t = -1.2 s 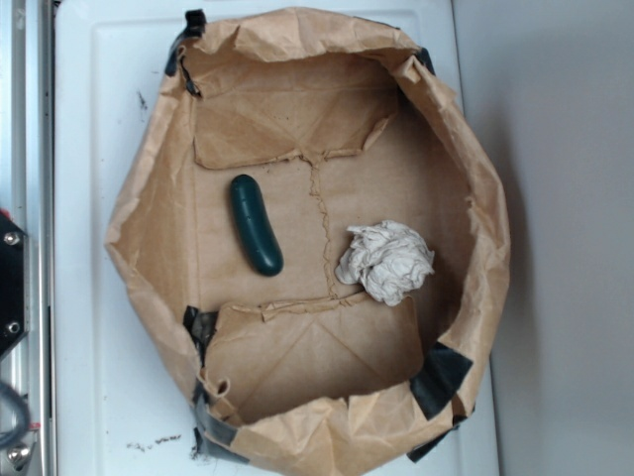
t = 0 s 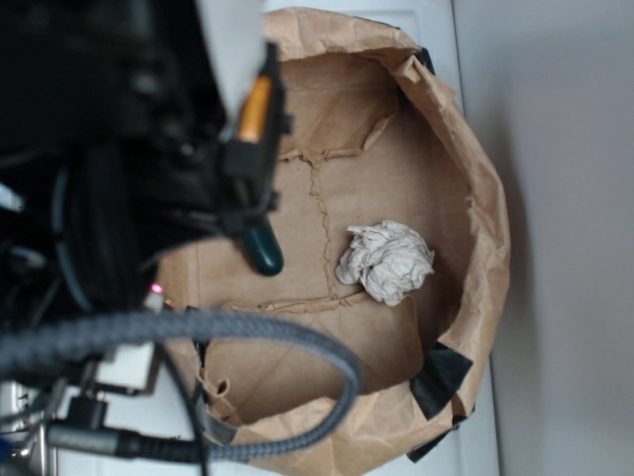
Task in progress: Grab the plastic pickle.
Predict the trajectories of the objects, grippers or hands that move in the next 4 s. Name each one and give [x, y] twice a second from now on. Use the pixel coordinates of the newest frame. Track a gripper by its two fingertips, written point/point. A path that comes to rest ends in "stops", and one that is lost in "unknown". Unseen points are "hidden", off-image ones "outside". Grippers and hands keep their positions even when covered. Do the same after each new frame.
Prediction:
green plastic pickle: [255, 225] [255, 225] [255, 225] [255, 225] [255, 225] [257, 223] [262, 208] [260, 181] [258, 155]
robot gripper: [20, 203]/[248, 124] [106, 228]/[284, 167] [192, 253]/[320, 211] [221, 255]/[320, 226] [215, 243]/[300, 219] [224, 232]/[296, 209] [250, 220]/[310, 197] [244, 194]/[289, 163] [238, 169]/[268, 129]

